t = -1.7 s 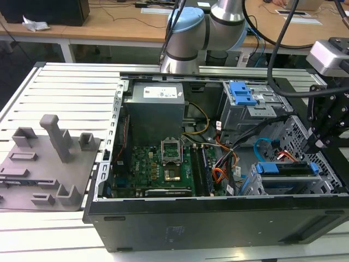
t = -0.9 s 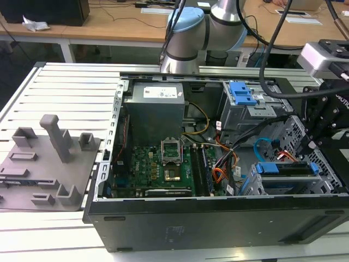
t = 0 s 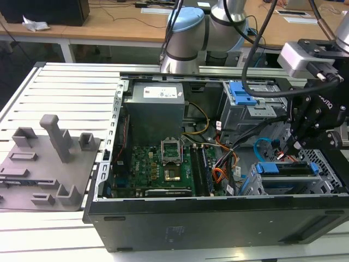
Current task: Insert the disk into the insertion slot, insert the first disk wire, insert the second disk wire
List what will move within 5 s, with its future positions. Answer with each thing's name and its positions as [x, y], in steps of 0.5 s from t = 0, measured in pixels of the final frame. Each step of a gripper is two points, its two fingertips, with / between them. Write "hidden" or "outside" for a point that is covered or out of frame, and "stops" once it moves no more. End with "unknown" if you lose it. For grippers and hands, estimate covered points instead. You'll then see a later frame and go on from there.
black Robotiq gripper: [282, 152]/[285, 154] [282, 152]/[285, 155] [281, 152]/[284, 155] [281, 152]/[284, 155] [280, 152]/[283, 155] [284, 152]/[288, 155] [290, 147]/[293, 149] [293, 143]/[296, 145] [292, 140]/[297, 145] [289, 135]/[299, 149] [288, 133]/[298, 146]

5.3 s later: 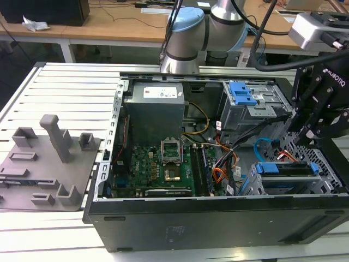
black Robotiq gripper: [288, 131]/[297, 145] [284, 131]/[293, 145] [281, 132]/[289, 145] [278, 132]/[286, 146] [274, 132]/[282, 146] [270, 133]/[276, 147] [269, 135]/[274, 147] [268, 139]/[273, 148] [267, 142]/[271, 148] [268, 146]/[271, 151] [269, 151]/[273, 155]

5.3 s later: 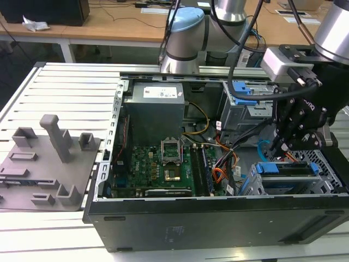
blue SATA data cable: [264, 149] [270, 150] stops
black Robotiq gripper: [270, 153]/[274, 157] [278, 158]/[282, 162] [281, 160]/[285, 165] stops

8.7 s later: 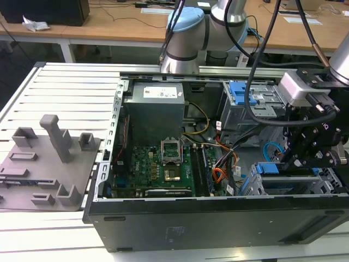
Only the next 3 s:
black Robotiq gripper: [280, 163]/[285, 170] [283, 158]/[288, 164] [285, 154]/[290, 159] [288, 150]/[292, 153] [291, 145]/[294, 148] stops

